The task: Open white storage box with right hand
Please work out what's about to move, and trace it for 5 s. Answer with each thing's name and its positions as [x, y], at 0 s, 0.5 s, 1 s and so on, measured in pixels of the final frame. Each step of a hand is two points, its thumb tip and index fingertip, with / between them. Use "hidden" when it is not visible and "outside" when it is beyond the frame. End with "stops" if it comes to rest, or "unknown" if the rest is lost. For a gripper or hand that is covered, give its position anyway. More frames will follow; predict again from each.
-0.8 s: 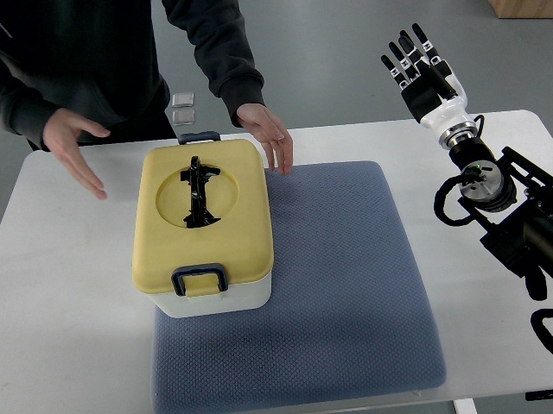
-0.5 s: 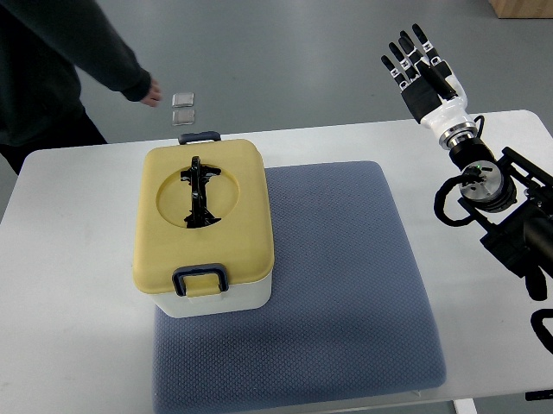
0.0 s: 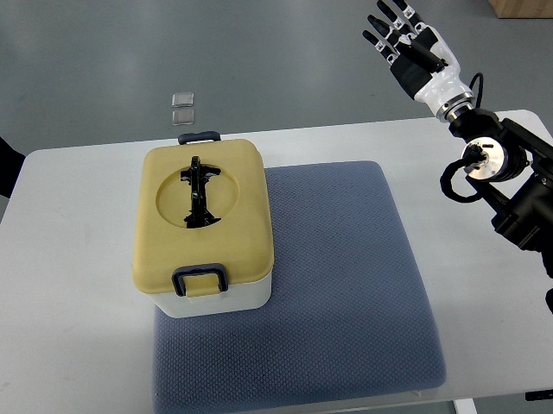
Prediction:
yellow lid with black handle: [203, 216] [203, 216] [203, 216] [203, 216] [203, 216] [209, 207] [238, 163] [268, 118] [348, 166] [364, 212] [332, 238]
white and black robot hand: [401, 45]/[395, 0] [312, 84]/[281, 14] [280, 129]/[224, 71] [250, 163]/[183, 111] [222, 183]/[155, 137] [212, 174]/[146, 147] [246, 123]/[192, 106] [279, 72]/[238, 66] [359, 130]/[324, 122] [370, 183]/[333, 167] [347, 211]/[300, 173]

